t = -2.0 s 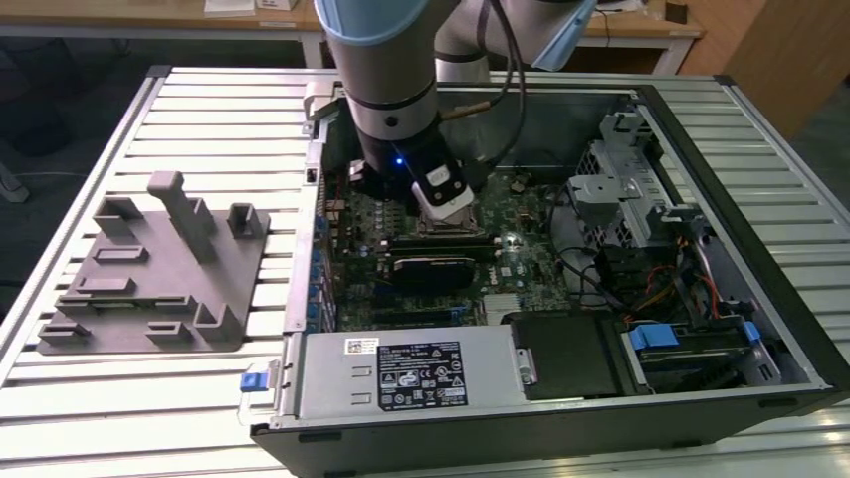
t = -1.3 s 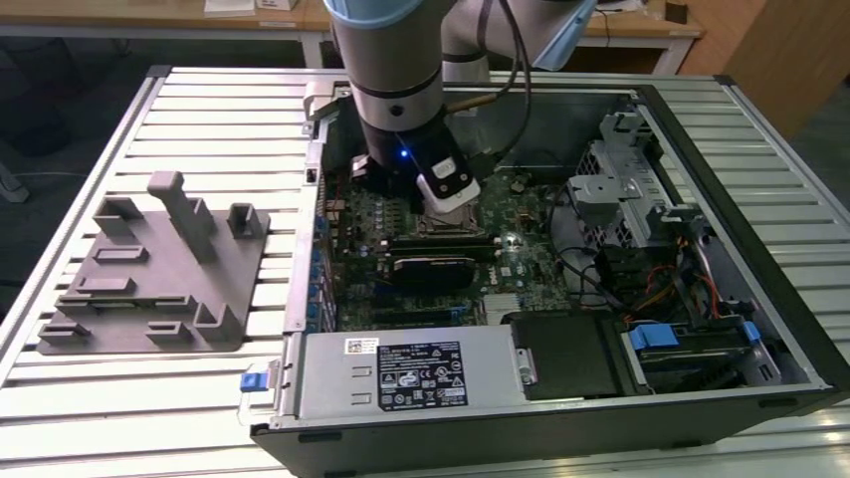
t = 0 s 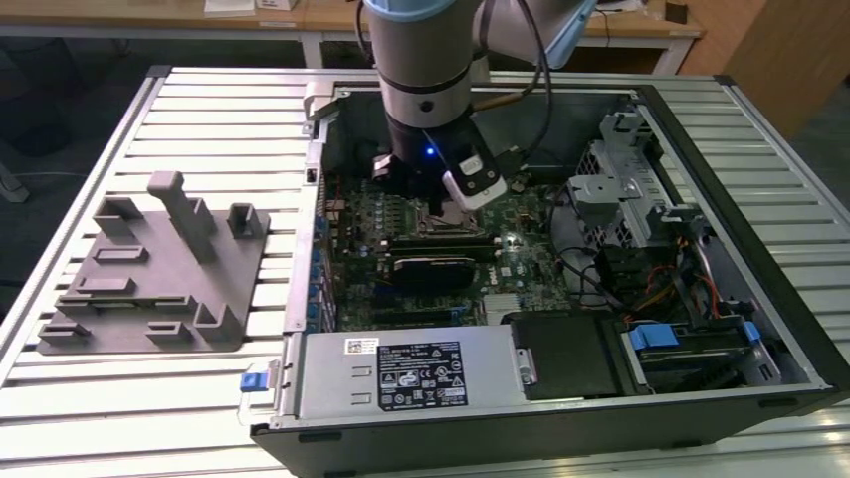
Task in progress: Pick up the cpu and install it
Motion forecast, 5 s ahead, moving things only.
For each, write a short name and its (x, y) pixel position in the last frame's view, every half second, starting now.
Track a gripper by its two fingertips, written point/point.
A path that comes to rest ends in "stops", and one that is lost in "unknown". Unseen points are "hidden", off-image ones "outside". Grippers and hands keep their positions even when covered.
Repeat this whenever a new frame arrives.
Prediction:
gripper: (435, 209)/(435, 209) (438, 215)/(438, 215) (440, 218)/(440, 218) (435, 221)/(435, 221) (432, 224)/(431, 224) (429, 226)/(428, 226) (427, 227)/(426, 227) (427, 228)/(426, 228) (426, 229)/(426, 229) stops

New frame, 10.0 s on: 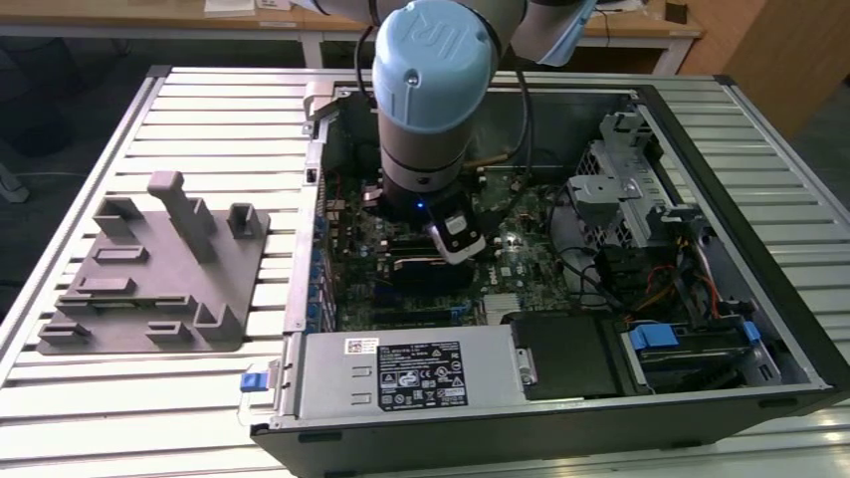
gripper: (414, 226)/(414, 226) (415, 221)/(414, 221) (415, 213)/(415, 213) (416, 205)/(416, 205) (420, 203)/(419, 203) (426, 210)/(426, 210) (433, 213)/(433, 213) (439, 216)/(438, 216) (442, 219)/(442, 219) (440, 223)/(440, 223) (436, 227)/(435, 227)

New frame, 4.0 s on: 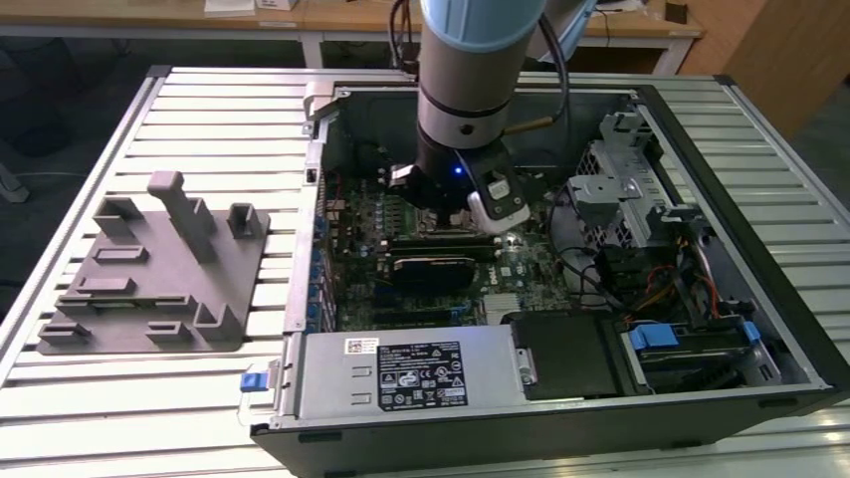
gripper: (442, 219)/(442, 219) (440, 223)/(440, 223) (436, 227)/(435, 227) (430, 230)/(430, 230) (426, 234)/(426, 234) (423, 235)/(423, 235) (420, 236)/(419, 236) (419, 233)/(418, 233) (417, 232)/(417, 232) stops

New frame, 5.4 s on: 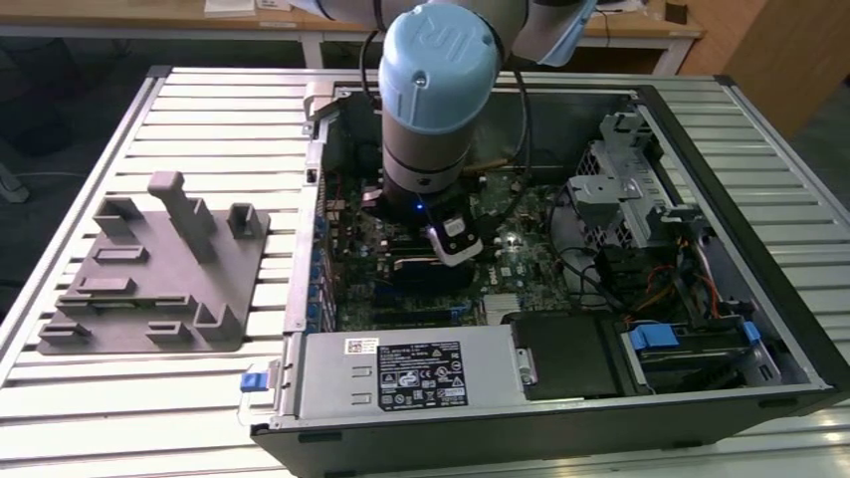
gripper: (412, 229)/(411, 229) (412, 228)/(411, 228) (412, 222)/(412, 222) (413, 214)/(412, 214) (413, 209)/(413, 209) (414, 209)/(413, 209) (415, 216)/(414, 216) (420, 218)/(419, 218) (424, 217)/(423, 217) (429, 220)/(429, 220) (431, 221)/(430, 221)

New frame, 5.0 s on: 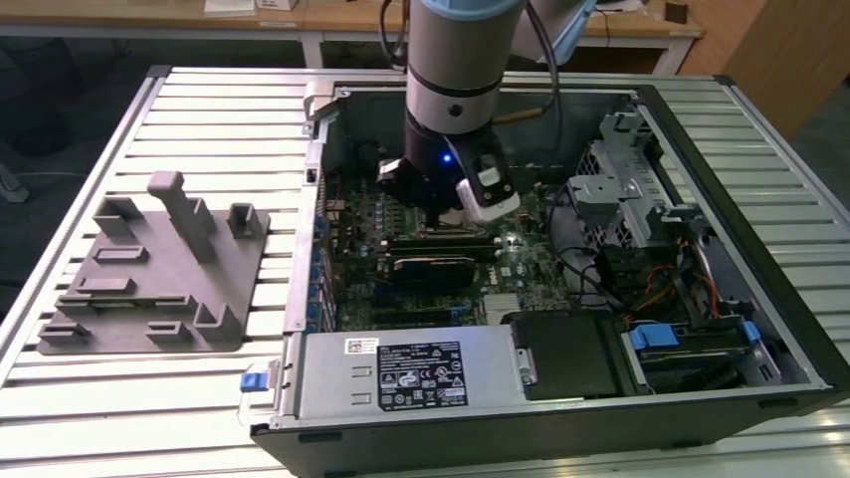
gripper: (431, 221)/(430, 221) (436, 221)/(435, 221) (438, 222)/(437, 222) (436, 225)/(436, 225) (434, 226)/(434, 226) (428, 227)/(427, 227) (422, 229)/(421, 229) (418, 230)/(418, 230) stops

